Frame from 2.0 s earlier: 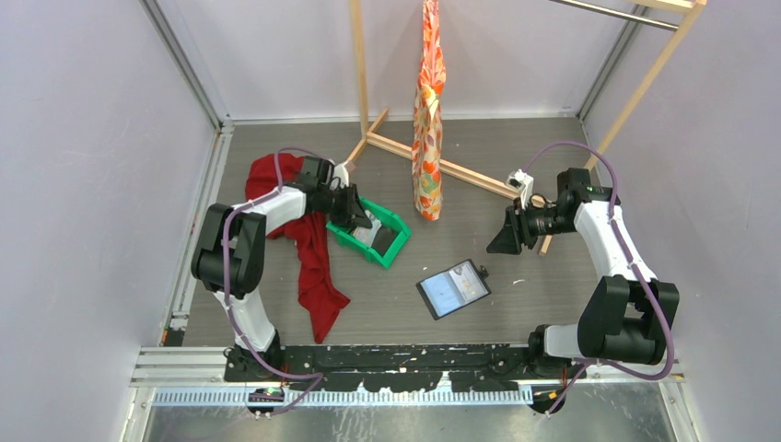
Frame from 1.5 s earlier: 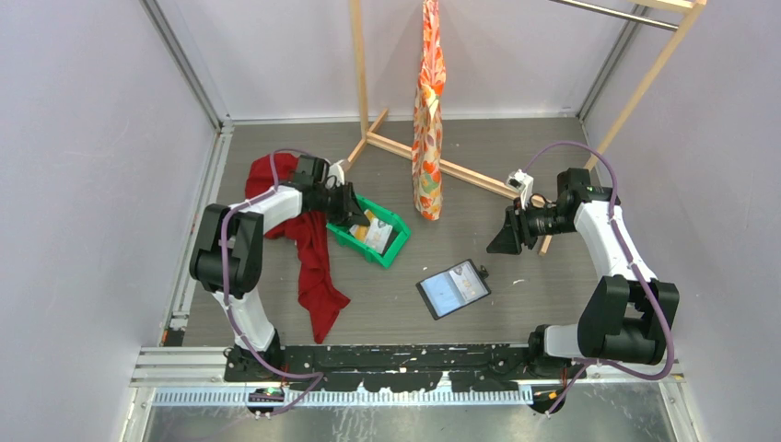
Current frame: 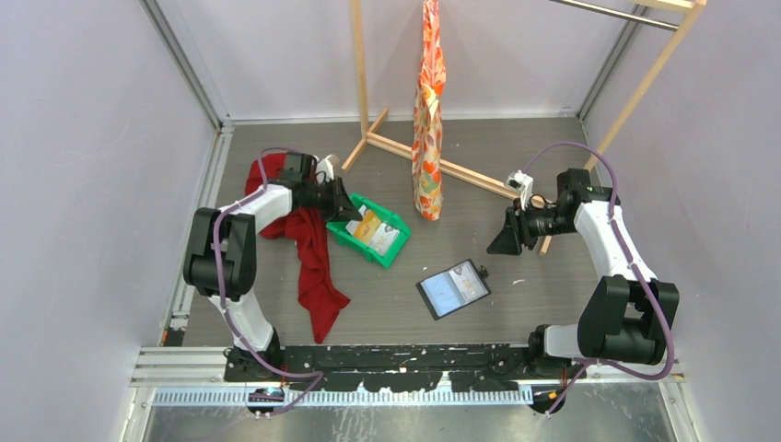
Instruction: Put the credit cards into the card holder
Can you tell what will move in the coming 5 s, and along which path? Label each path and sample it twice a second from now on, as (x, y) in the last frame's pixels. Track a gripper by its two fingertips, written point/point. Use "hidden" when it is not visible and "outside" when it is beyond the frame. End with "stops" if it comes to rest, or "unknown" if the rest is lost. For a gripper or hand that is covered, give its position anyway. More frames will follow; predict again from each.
white credit card: (383, 238) (393, 251) (404, 263) (447, 245) (464, 232) (470, 228) (470, 228) (471, 232) (475, 259) (472, 257) (468, 258)
robot's left gripper: (360, 218)/(362, 217) (351, 207)/(352, 206) (400, 256)/(400, 256) (444, 239)/(445, 239) (460, 228)/(461, 228) (465, 224)/(466, 225) (467, 224)/(467, 225) (464, 226)/(468, 228) (432, 267)/(446, 276) (439, 306)/(449, 330) (440, 295)/(448, 315)
robot's right gripper: (488, 249)/(493, 243) (488, 250)/(493, 243) (481, 251)/(485, 243) (475, 250)/(475, 243) (480, 223)/(478, 221) (477, 220)/(476, 219) (476, 215)/(475, 215) (476, 215)/(476, 215) (476, 241)/(476, 241) stops

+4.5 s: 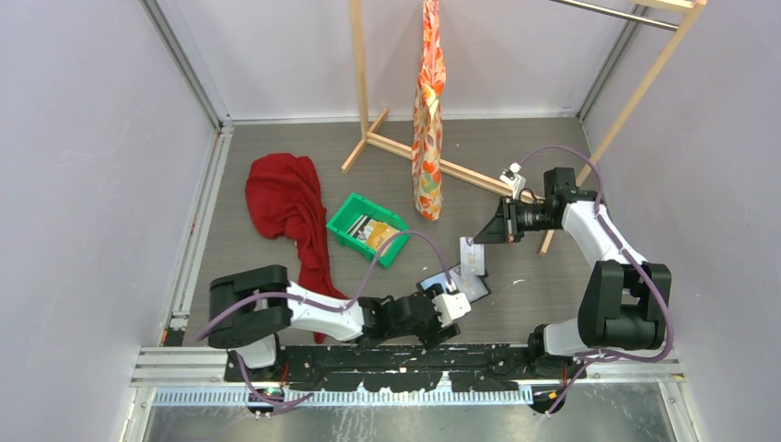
white credit card: (472, 256) (468, 259) (463, 261) (459, 264) (462, 269) (459, 273) (454, 277) stops
robot's left gripper: (441, 306)/(451, 330) (439, 294)/(447, 314) (414, 279)/(425, 296) (406, 275)/(422, 295) (390, 271)/(417, 291) (395, 276)/(419, 289) (402, 285)/(422, 291) stops
robot's right gripper: (475, 240)/(475, 240) (472, 241)/(472, 241) (463, 246)/(463, 246) (469, 252)/(469, 252) (474, 258)/(474, 258) (471, 263)/(471, 263) (464, 264)/(464, 264) (461, 271)/(461, 271) (458, 272)/(458, 272) (454, 268)/(456, 270) (452, 262)/(459, 266)

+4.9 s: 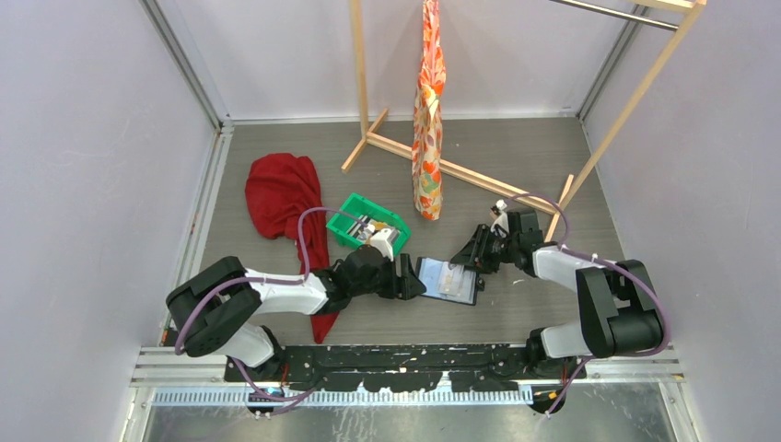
robot's left gripper: (406, 284)/(425, 286) (406, 284)/(425, 287) (405, 285)/(424, 287) (409, 281)/(429, 282) (418, 282)/(451, 286) (417, 281)/(452, 287) (421, 279)/(456, 286) (416, 277)/(452, 285) (424, 274)/(460, 283) (427, 276)/(461, 283) (420, 277)/(451, 283)

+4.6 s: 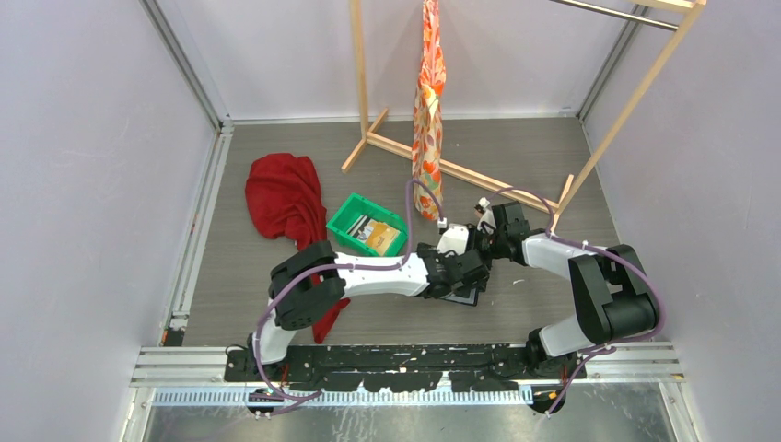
robot's left gripper: (425, 275)/(459, 283) (418, 277)/(448, 282) (412, 274)/(437, 276) (407, 270)/(440, 280) (378, 247)/(411, 259) (380, 263)/(409, 274) (378, 266)/(406, 275) (387, 268)/(413, 277) (410, 270)/(429, 271) (431, 261)/(448, 263) (425, 263)/(444, 266)
robot's right gripper: (445, 265)/(453, 269) (445, 265)/(454, 269) (446, 265)/(455, 269) (453, 251)/(465, 254) (462, 292)/(465, 277) (460, 304)/(465, 286) (461, 302)/(463, 299) (489, 272)/(490, 264) (473, 252)/(480, 240) (473, 262)/(474, 261) (471, 264)/(472, 264)

